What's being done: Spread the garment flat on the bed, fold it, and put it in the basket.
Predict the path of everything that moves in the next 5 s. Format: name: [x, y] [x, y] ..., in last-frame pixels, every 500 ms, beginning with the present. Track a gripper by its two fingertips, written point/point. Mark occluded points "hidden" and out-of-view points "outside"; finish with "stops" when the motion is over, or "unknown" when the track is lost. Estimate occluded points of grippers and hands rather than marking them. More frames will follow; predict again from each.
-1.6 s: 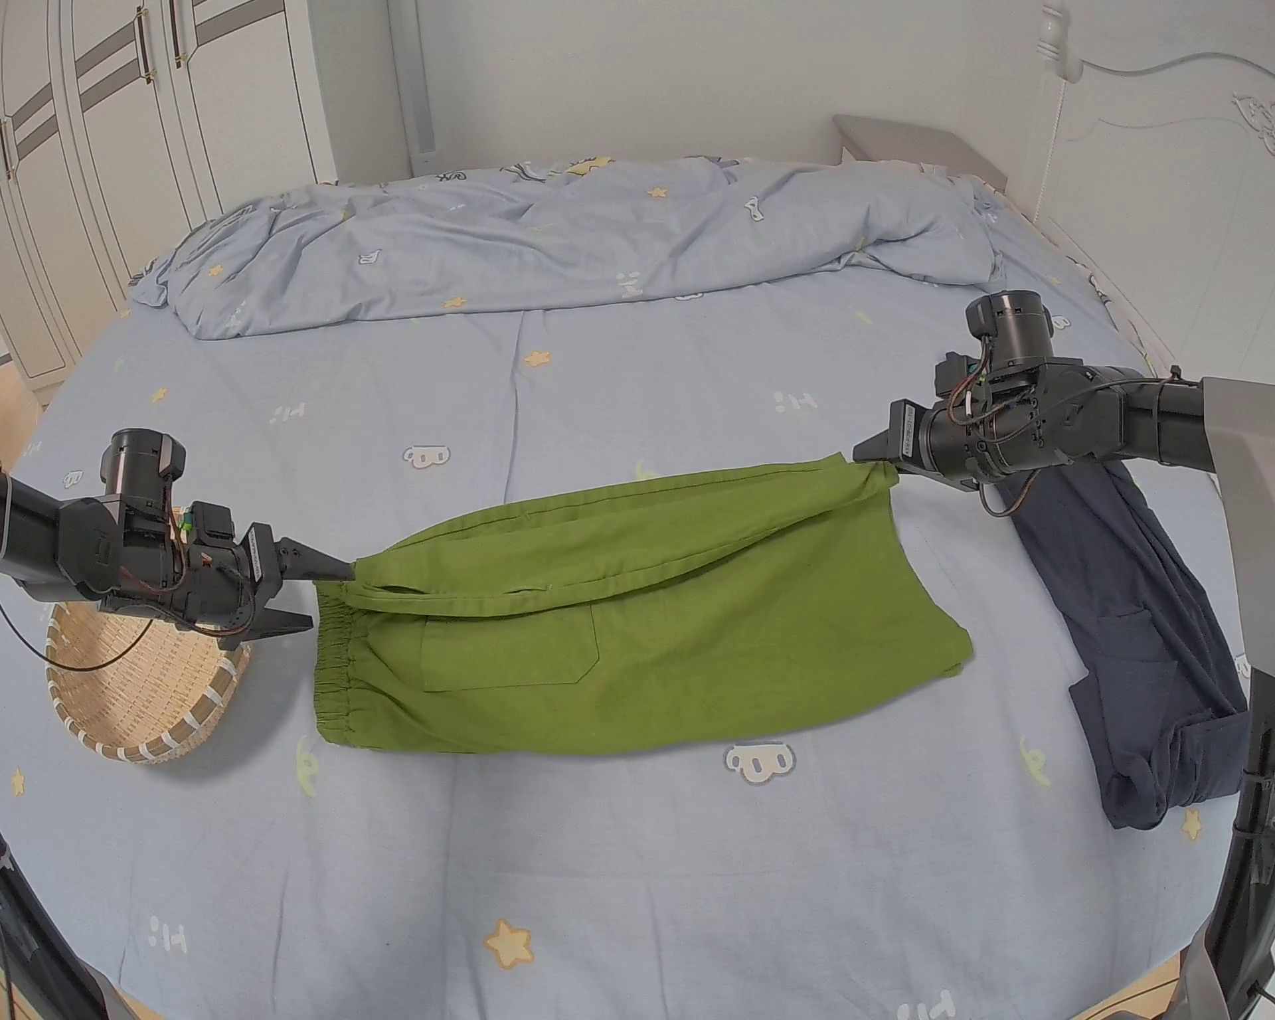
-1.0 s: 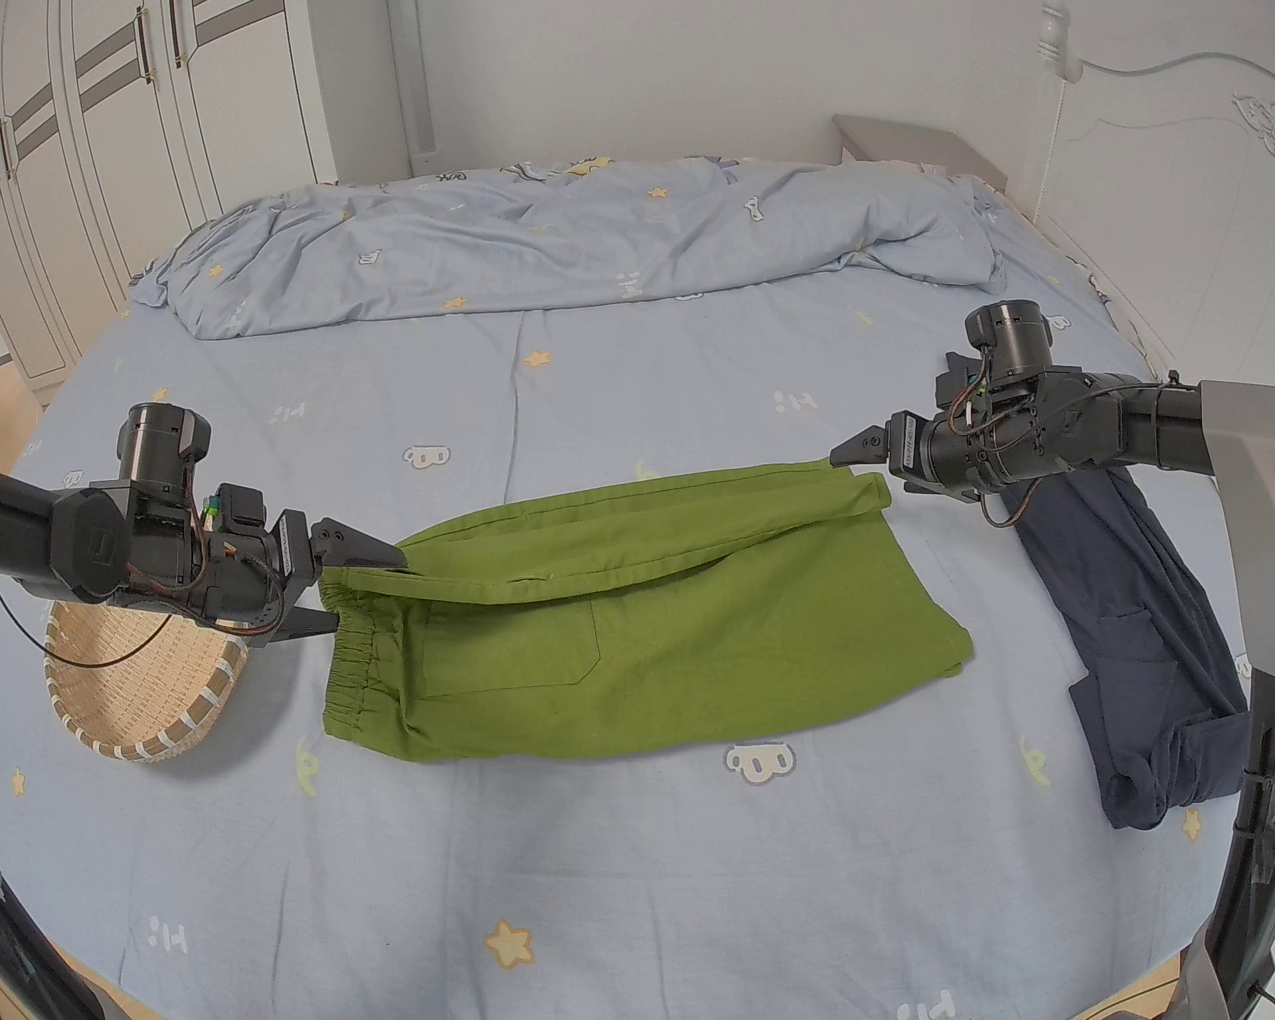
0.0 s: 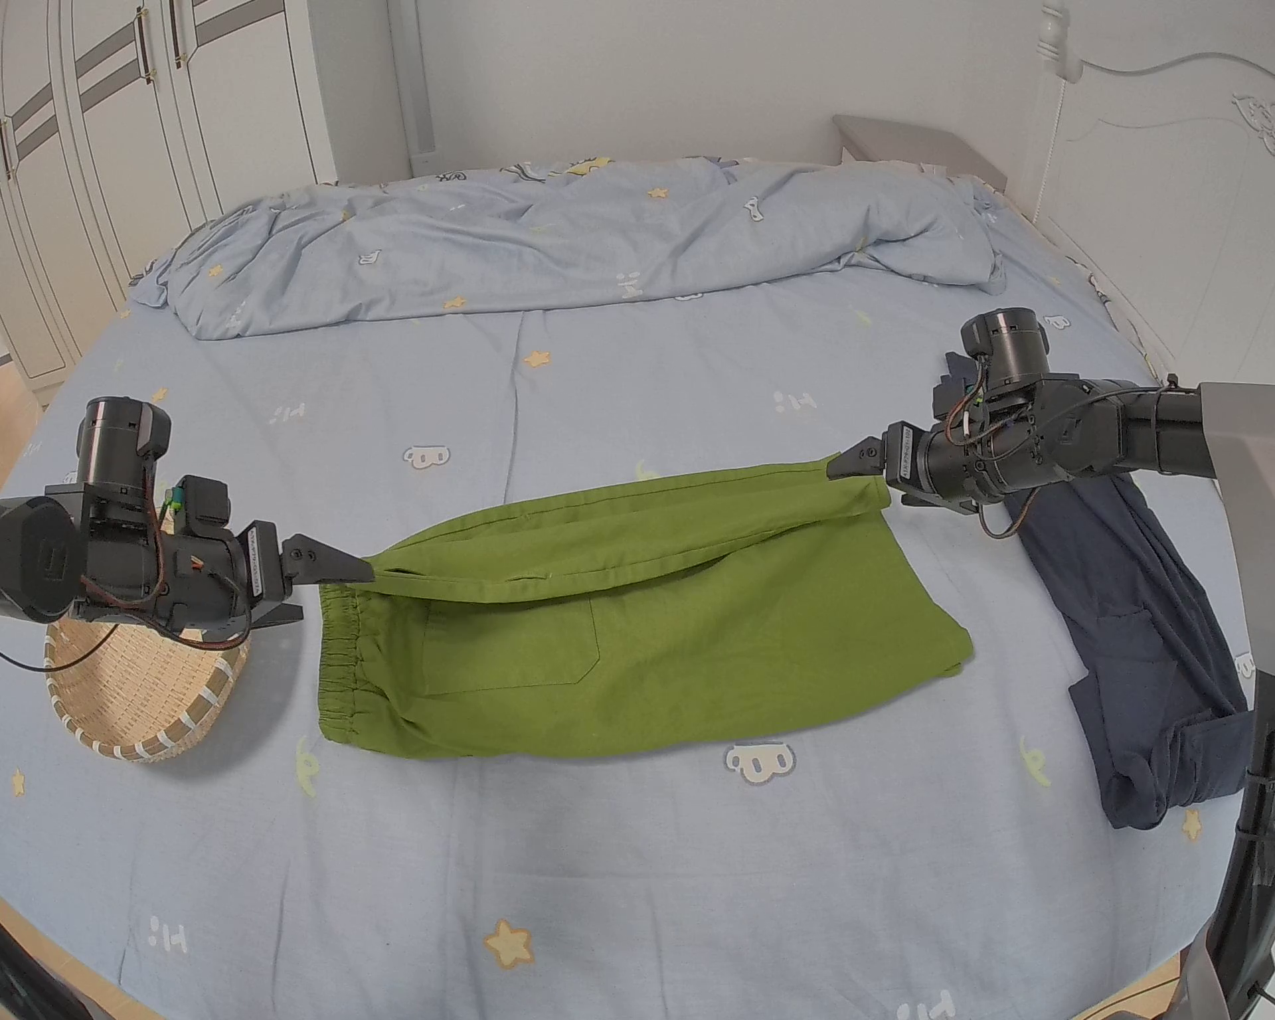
robot's left gripper: [301, 603]/[368, 565] [350, 572]/[414, 522] [358, 536]/[412, 475] [347, 550]/[403, 488] [317, 633]/[376, 580] [333, 631]/[395, 593] [352, 623]/[411, 581] [377, 606]/[387, 599] stops
robot's right gripper: [832, 472]/[905, 497] [838, 454]/[911, 482] [864, 461]/[936, 491] [880, 461]/[944, 504] [940, 466]/[983, 521] [931, 477]/[975, 532] [925, 481]/[970, 536] [925, 509]/[971, 558] [902, 597]/[958, 628] [890, 626]/[944, 652] [922, 639]/[928, 642]

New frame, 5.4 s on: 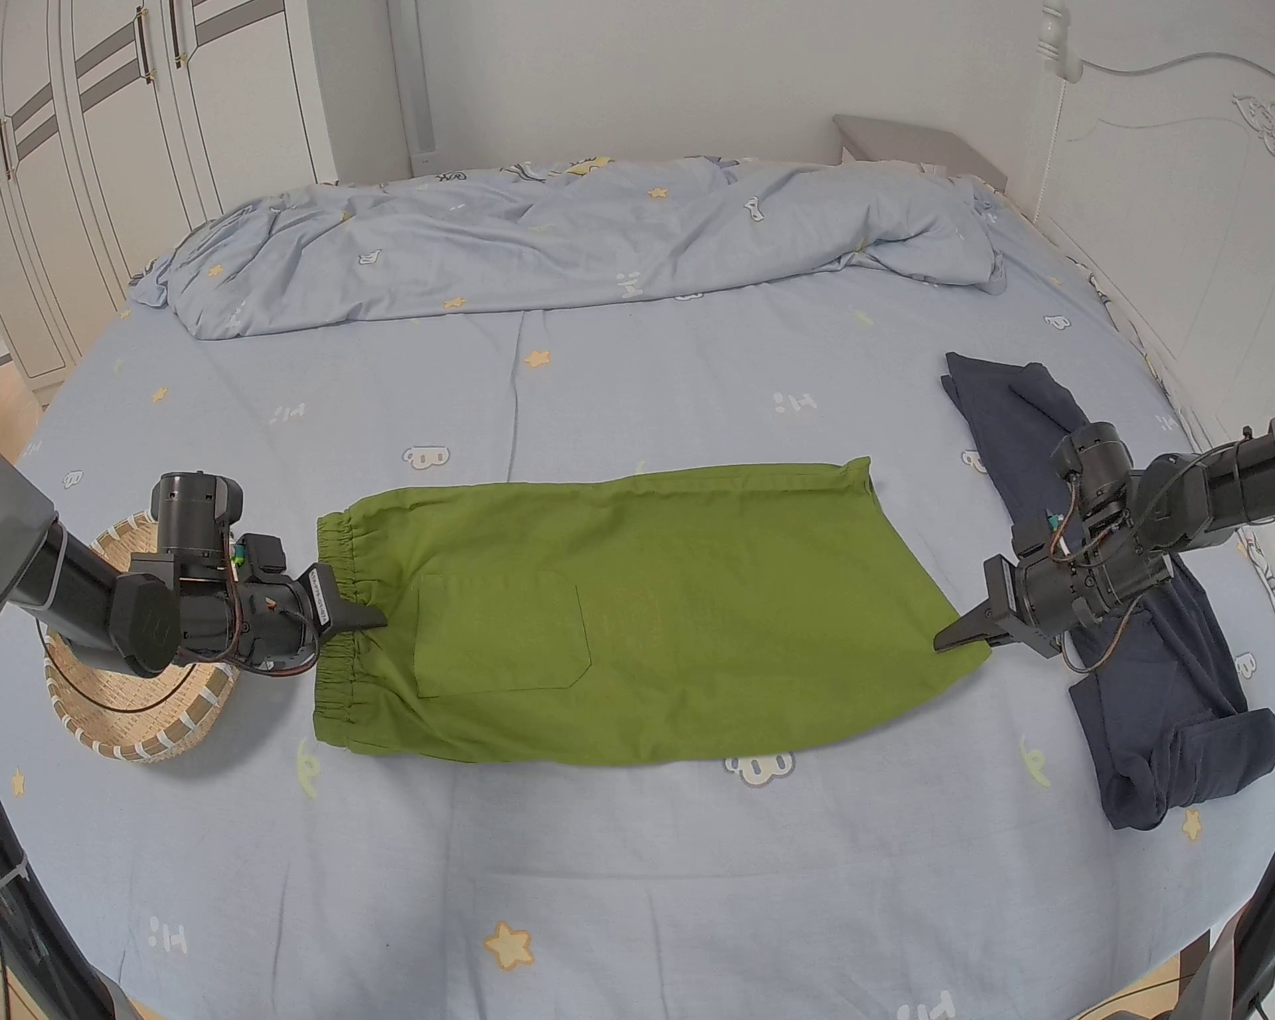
green shorts: [637, 616] [649, 719] [650, 792] [641, 806] [611, 807] [554, 791] [562, 785] [637, 783] [677, 794] [710, 806] [716, 823]
robot's left gripper: [372, 617]/[381, 611] [353, 703]/[363, 698] [337, 777]/[347, 773] [337, 779]/[347, 776] [311, 765]/[322, 761] [251, 707]/[263, 702] [318, 689]/[335, 683] [521, 673]/[546, 664] [670, 690]/[698, 680] [726, 726]/[801, 702] [758, 744]/[929, 681]
robot's right gripper: [939, 645]/[945, 648] [983, 769]/[989, 771] [1005, 863]/[1012, 862] [978, 875]/[1026, 869] [977, 740]/[1046, 742] [978, 719]/[1049, 721] stops

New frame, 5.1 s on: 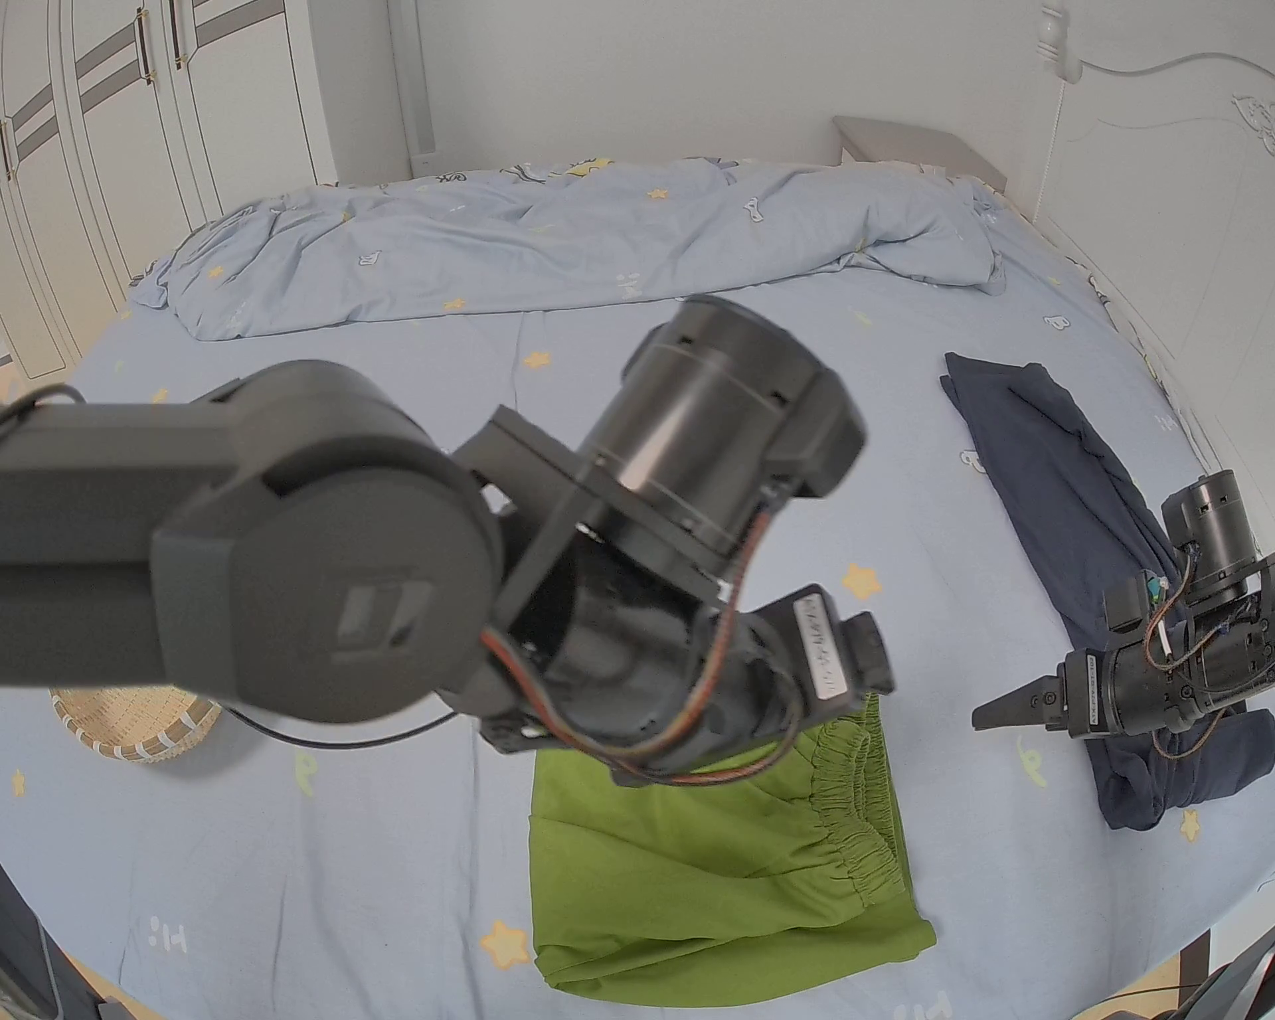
green shorts: [717, 827] [717, 827] [717, 827] [725, 827] [730, 825] [734, 817] [722, 803] [639, 763] [578, 726] [570, 717] [560, 697]
robot's left gripper: [722, 733]/[885, 668] [546, 706]/[656, 671] [508, 759]/[594, 743] [550, 789]/[634, 781] [602, 807]/[686, 803] [655, 797]/[679, 794] [640, 765]/[648, 763] [578, 719]/[588, 717] [533, 668]/[543, 665] [537, 672]/[547, 670] [539, 649]/[550, 649]
robot's right gripper: [978, 719]/[1050, 722] [901, 717]/[970, 717] [749, 856]/[820, 834] [761, 884]/[829, 872] [773, 873]/[837, 868] [774, 872]/[839, 867] [801, 795]/[863, 804] [911, 598]/[958, 642] [921, 597]/[967, 642] [924, 594]/[969, 639] [922, 617]/[968, 659]

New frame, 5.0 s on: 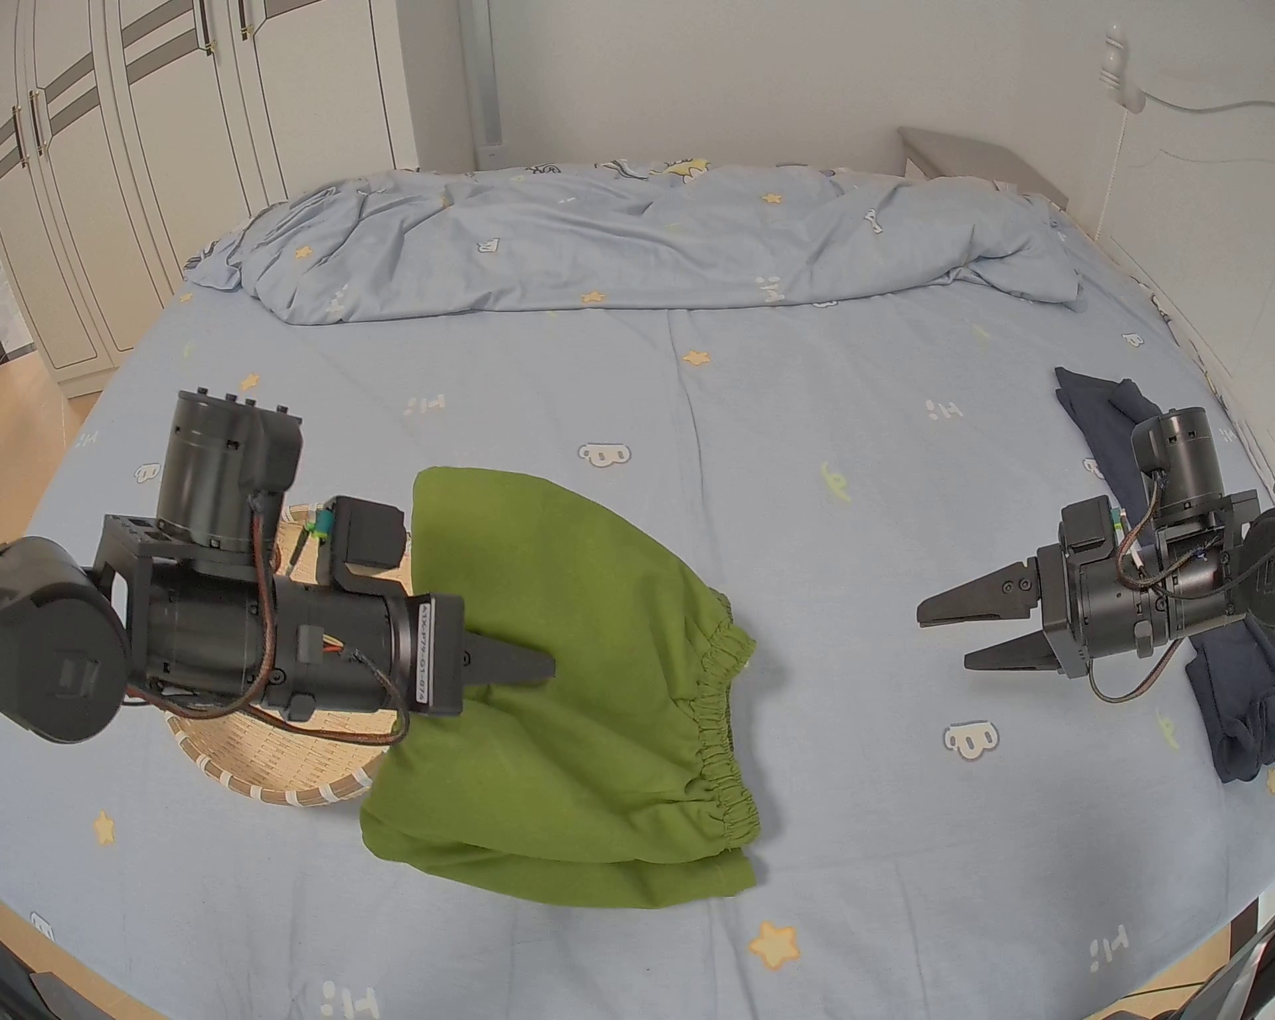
green shorts: [560, 697] [439, 576] [354, 518] [333, 566] [326, 635] [320, 649] [314, 649] stops
robot's left gripper: [539, 649]/[550, 649] [410, 512]/[421, 515] [291, 404]/[299, 403] [247, 530]/[254, 529] [243, 649]/[251, 649] [237, 663]/[293, 660] [184, 603]/[259, 600] [137, 543]/[215, 541] [106, 690]/[184, 736] [112, 896]/[190, 983] [86, 905]/[181, 982]
robot's right gripper: [922, 617]/[968, 659] [924, 619]/[970, 661] [926, 617]/[972, 659] [924, 619]/[970, 660] [918, 628]/[965, 667] [918, 628]/[965, 668] [919, 627]/[966, 666] [952, 639]/[1013, 648] [1110, 740]/[1158, 707] [1159, 938]/[1212, 866] [1183, 874]/[1239, 813]

